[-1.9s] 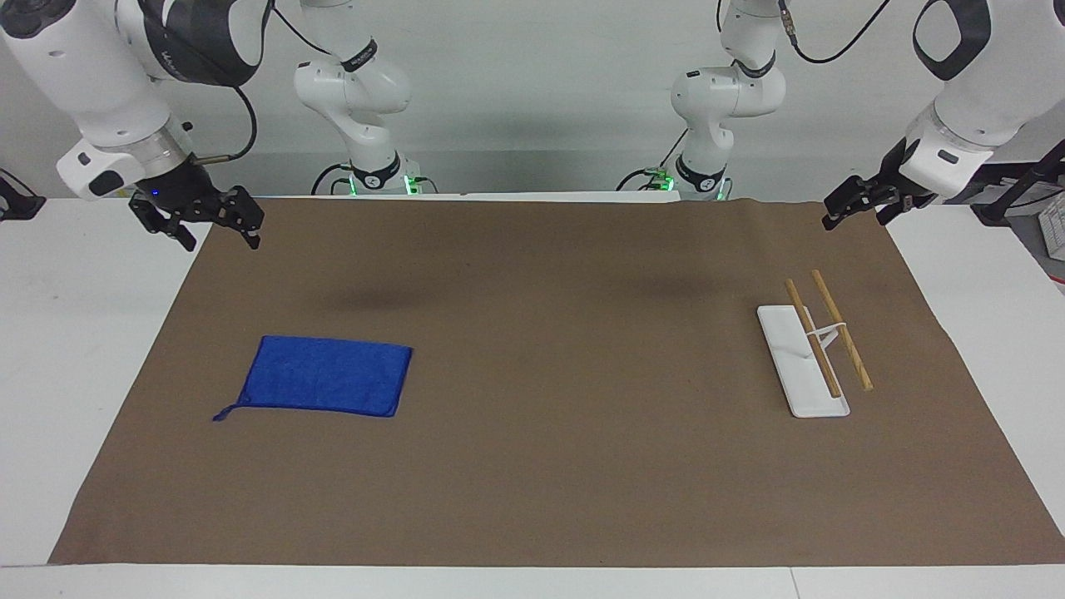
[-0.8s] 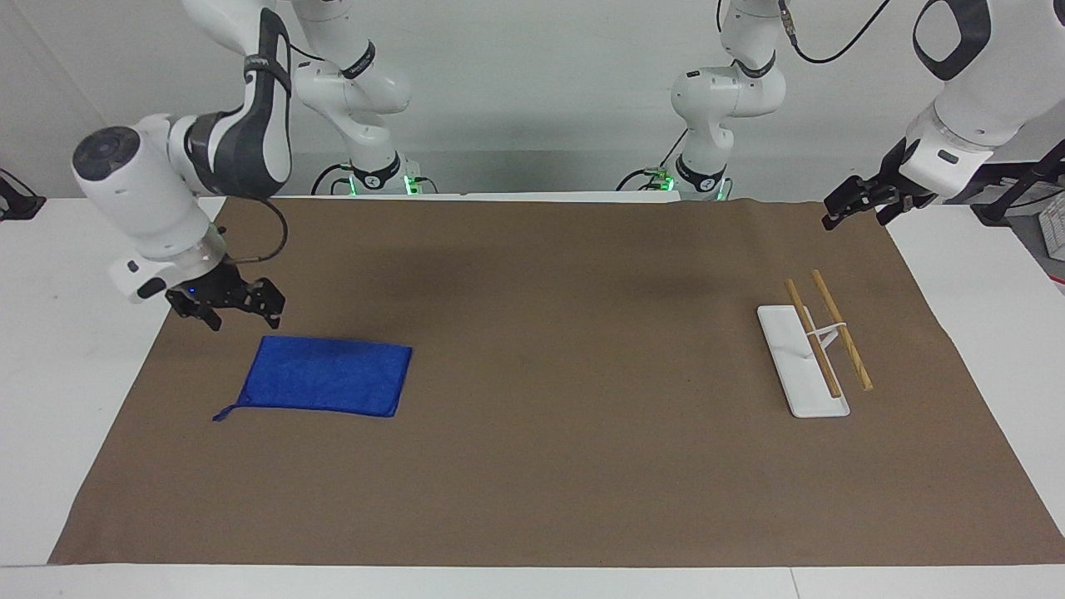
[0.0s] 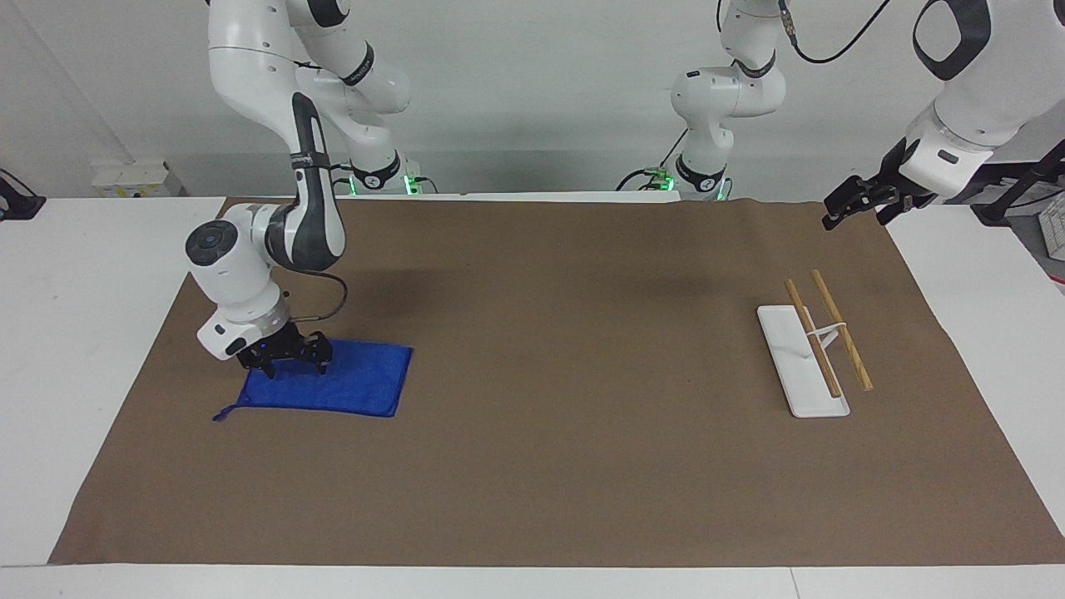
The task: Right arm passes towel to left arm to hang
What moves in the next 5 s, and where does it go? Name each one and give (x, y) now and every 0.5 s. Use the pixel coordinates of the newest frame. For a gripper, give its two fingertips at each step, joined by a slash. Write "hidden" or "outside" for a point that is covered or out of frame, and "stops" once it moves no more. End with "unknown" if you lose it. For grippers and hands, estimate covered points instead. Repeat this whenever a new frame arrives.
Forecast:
blue towel: (326, 376) (326, 376) (326, 376) (323, 376) (333, 373) (401, 355) (536, 312) (659, 275) (679, 264) stops
robot's left gripper: (830, 225)/(880, 220) (830, 225)/(880, 220) (830, 225)/(880, 220) (830, 225)/(880, 220) (830, 225)/(880, 220) (830, 225)/(880, 220) (806, 259)/(827, 232) (756, 292)/(744, 253) (742, 291)/(727, 250) (723, 284)/(710, 244) (720, 285)/(707, 254)
robot's right gripper: (275, 375)/(322, 371) (279, 374)/(326, 370) (285, 375)/(321, 372) (290, 376)/(313, 374) (304, 373)/(307, 373) (382, 335)/(384, 336) (535, 298)/(538, 300) (650, 266)/(651, 267) (673, 254)/(674, 256) stops

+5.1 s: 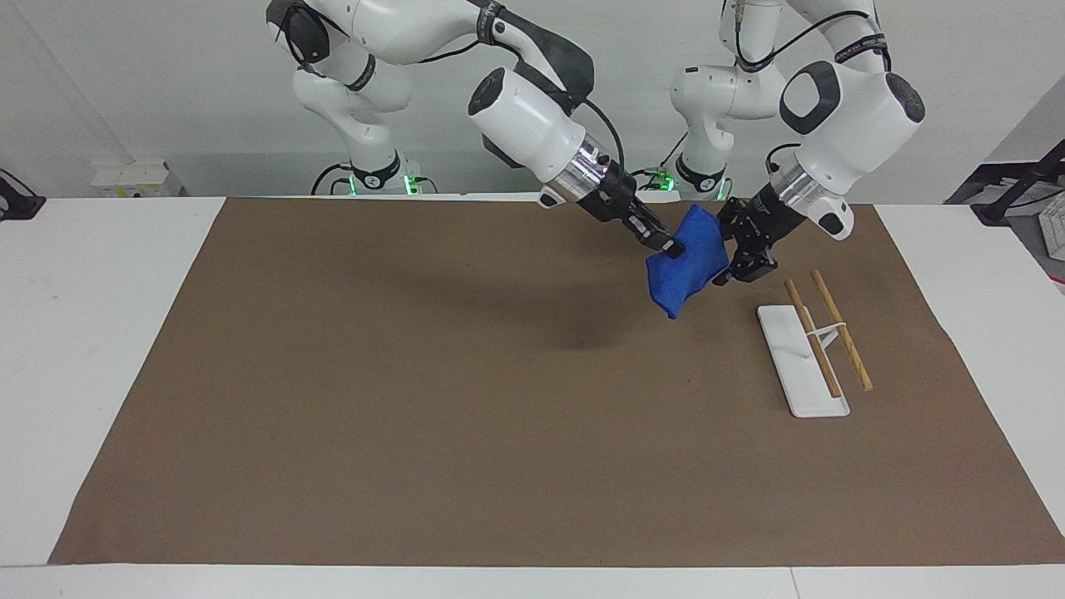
blue towel: (687, 261) (689, 264) (679, 287) (710, 329) (759, 314) (804, 322) (837, 343) (852, 346) (850, 346) (838, 346) (830, 346)
robot's left gripper: (718, 285)/(706, 257) (712, 275)/(712, 274) (714, 277)/(713, 276) (742, 296)/(742, 295) (796, 302)/(796, 301) (827, 315)/(827, 315) (884, 330)/(884, 330) (915, 332)/(915, 332) (920, 330)/(920, 329) (895, 319)/(895, 319) (892, 313)/(897, 310)
robot's right gripper: (679, 252)/(680, 253) (679, 251)/(681, 253) (676, 246)/(683, 258) (645, 248)/(676, 258) (508, 316)/(553, 310) (314, 304)/(367, 307) (225, 255)/(281, 258) stops

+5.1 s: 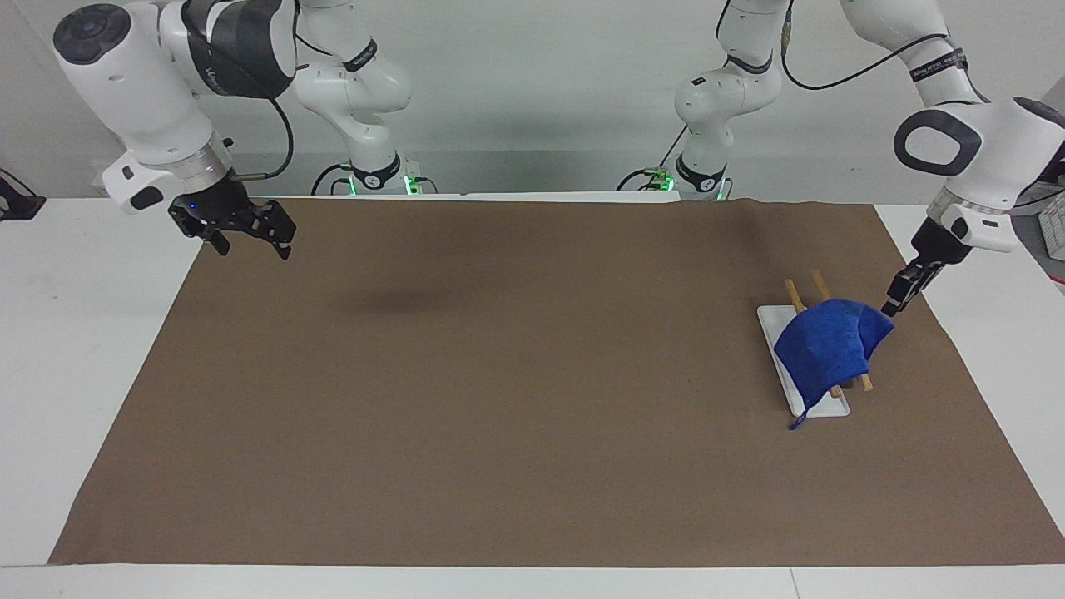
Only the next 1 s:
robot's left gripper: (891, 313)/(898, 308) (899, 297)/(929, 284) (862, 235)/(910, 227)

